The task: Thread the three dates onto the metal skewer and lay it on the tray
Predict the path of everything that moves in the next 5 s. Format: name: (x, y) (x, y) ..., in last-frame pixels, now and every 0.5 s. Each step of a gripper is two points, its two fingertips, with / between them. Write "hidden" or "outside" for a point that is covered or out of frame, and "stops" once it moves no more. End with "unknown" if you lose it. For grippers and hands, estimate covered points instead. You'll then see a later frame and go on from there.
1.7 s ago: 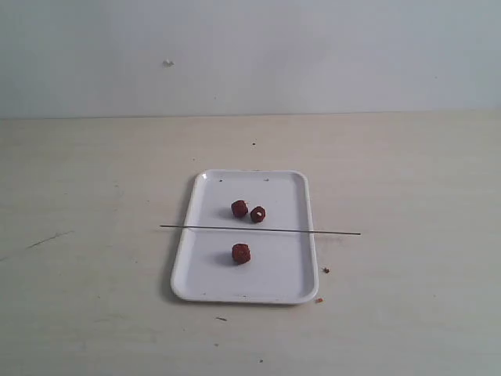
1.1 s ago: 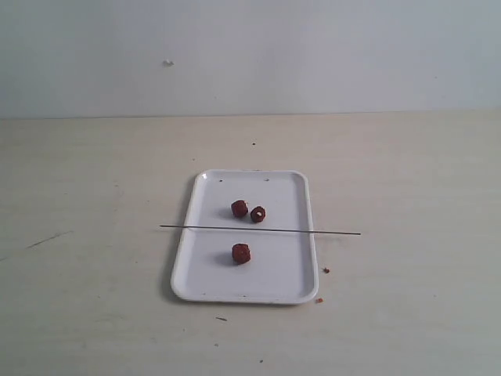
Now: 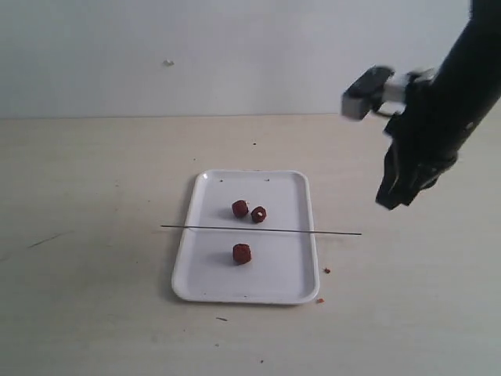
thin metal skewer: (260, 230) (260, 230) (260, 230) (260, 230) (260, 230) (260, 229) (264, 215) (290, 149) (321, 120) (353, 106) (386, 92)
robot's right gripper: (383, 204)/(384, 203) (277, 218)/(275, 193) (289, 245)/(288, 222) (288, 251)/(289, 228) (288, 251)/(289, 229) (288, 246)/(289, 242) (287, 229)/(287, 228) (311, 167)/(312, 166) (358, 168)/(359, 166) (371, 183)/(372, 182) (385, 105)/(387, 104)

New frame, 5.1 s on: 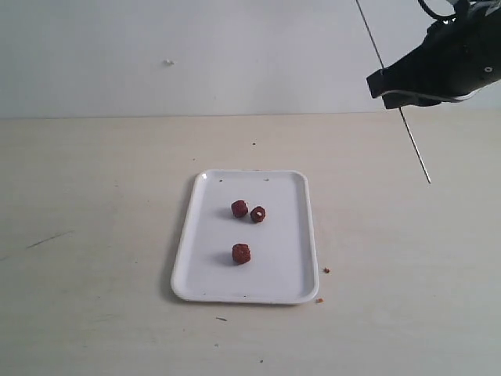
thin metal skewer: (392, 89) (386, 109) (379, 130) (373, 150) (370, 149) (369, 149) (369, 148) (369, 148) stops
robot's left gripper: outside (89, 73)/(98, 82) (142, 181)/(151, 208) (237, 208)/(240, 251) (243, 222)/(248, 265) (241, 231)/(247, 272) (253, 229)/(263, 267) (240, 233)/(250, 270) (241, 236)/(249, 271) (241, 247)/(246, 273) (233, 243)/(235, 261)
robot's right gripper: (386, 102)/(387, 102) (385, 161)/(386, 161) (385, 170)/(386, 169) (378, 172)/(379, 172) (374, 171)/(376, 171) (374, 172)/(375, 171) (373, 171)/(374, 171) (373, 170)/(374, 170) stops

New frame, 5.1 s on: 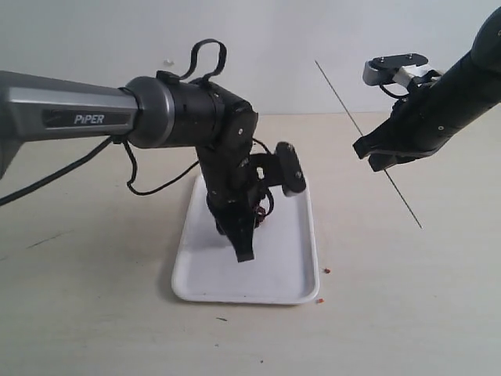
thin metal skewer: (368, 144) (348, 168) (299, 211) (290, 197) (283, 185) (283, 182) (276, 151) (270, 130) (267, 116) (272, 114) (318, 139)
dark red date: hidden (215, 117) (212, 79) (219, 81) (225, 83) (236, 89) (249, 94) (258, 99) (263, 106) (273, 120) (319, 143)
robot's left gripper: (238, 228)/(242, 246) (213, 123)/(231, 119) (211, 86)/(225, 73) (212, 84)/(226, 72) (224, 87)/(238, 76) (235, 92)/(251, 81) (247, 98)/(263, 88) (259, 102)/(275, 93) (263, 107)/(285, 96) (255, 108)/(293, 93) (243, 116)/(281, 120)
robot's right gripper: (373, 167)/(374, 166) (351, 187)/(353, 187) (303, 231)/(304, 231) (283, 214)/(284, 214) (283, 208)/(284, 208) (283, 204)/(283, 204) (274, 171)/(274, 171) (269, 137)/(270, 138) (264, 136)/(265, 136) (266, 136)/(267, 136) (328, 157)/(329, 157)

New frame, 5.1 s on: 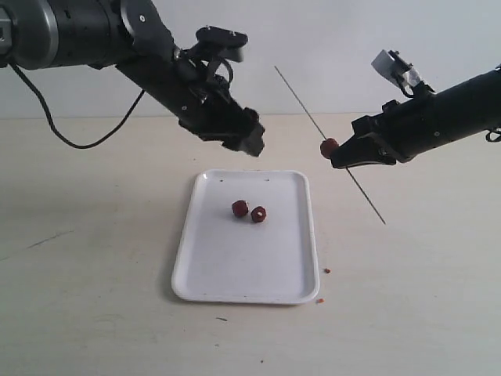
thin metal skewer: (330, 145) (330, 145) (330, 145) (330, 144) (330, 142) (329, 142) (328, 146) (331, 169) (329, 185) (316, 177) (304, 164)
dark red date: (330, 148) (330, 148) (330, 148) (329, 148) (329, 146) (328, 146) (328, 150) (329, 171) (326, 186) (315, 181) (305, 171)
dark red date: (240, 208) hidden hidden hidden hidden hidden hidden (249, 102) (243, 92) (243, 90) (251, 96)
robot's left gripper: (230, 134)/(265, 149) (229, 198)/(244, 234) (237, 197)/(251, 233) (239, 204)/(248, 227) (239, 204)/(247, 227) (239, 208)/(244, 224) (238, 185)/(249, 198) (244, 129)/(263, 123) (238, 95)/(255, 84) (237, 94)/(253, 82) (246, 98)/(263, 87)
robot's right gripper: (330, 162)/(331, 162) (331, 163)/(332, 163) (331, 162)/(332, 163) (331, 161)/(331, 162) (330, 159)/(330, 159) (329, 160)/(330, 160) (329, 160)/(330, 161) (332, 185)/(333, 185) (329, 200)/(330, 201) (318, 194)/(319, 195) (308, 185)/(309, 185)

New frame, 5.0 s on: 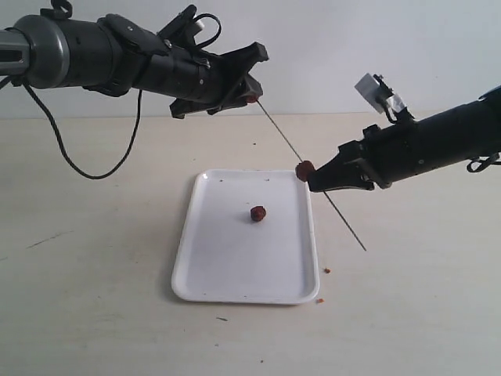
thin metal skewer: (304, 164) (297, 127) (305, 123) (317, 127) (333, 134) (360, 148) (358, 147) stops
dark red date: (305, 171) (300, 136) (307, 130) (317, 132) (332, 136) (357, 148) (355, 148) stops
dark red date: (251, 96) hidden hidden hidden (321, 122) (345, 136) (343, 135) stops
robot's left gripper: (246, 98)/(263, 87) (278, 109)/(297, 99) (287, 112)/(306, 104) (276, 109)/(313, 95) (260, 115)/(296, 122) (238, 175)/(271, 196) (238, 195)/(275, 209) (242, 208)/(279, 221) (246, 209)/(275, 219) (246, 212)/(274, 222) (246, 214)/(274, 224)
robot's right gripper: (308, 185)/(309, 185) (302, 143)/(302, 143) (297, 139)/(297, 140) (298, 141)/(298, 142) (345, 146)/(345, 146) (361, 160)/(361, 160) (358, 159)/(359, 159) stops

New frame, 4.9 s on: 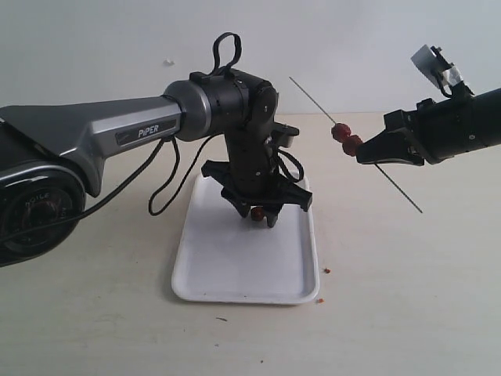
thin metal skewer: (356, 145) (356, 145) (356, 145) (357, 145) (357, 145) (357, 147) (356, 156) (354, 165) (341, 197) (322, 219) (305, 202)
dark red date: (352, 146) (352, 146) (352, 146) (353, 145) (353, 145) (353, 147) (352, 156) (350, 165) (337, 196) (317, 218) (303, 203)
dark red date: (341, 132) (341, 132) (341, 132) (341, 132) (342, 132) (342, 134) (340, 143) (338, 153) (324, 181) (305, 201) (292, 186)
dark red date: (258, 214) hidden hidden hidden hidden (284, 161) (251, 137) (217, 113) hidden hidden hidden
robot's left gripper: (246, 213)/(275, 223) (250, 216)/(270, 223) (251, 216)/(269, 222) (253, 216)/(268, 222) (282, 186)/(299, 187) (281, 165)/(298, 164) (238, 126)/(255, 125) (212, 115)/(230, 112) (209, 131)/(223, 121) (238, 90)/(250, 78) (227, 103)/(236, 89)
robot's right gripper: (356, 157)/(357, 157) (356, 157)/(357, 157) (356, 157)/(356, 157) (355, 157)/(356, 157) (355, 157)/(356, 157) (358, 156)/(359, 156) (358, 156)/(359, 156) (353, 176)/(354, 176) (339, 207)/(340, 207) (320, 230)/(320, 230) (303, 212)/(304, 213)

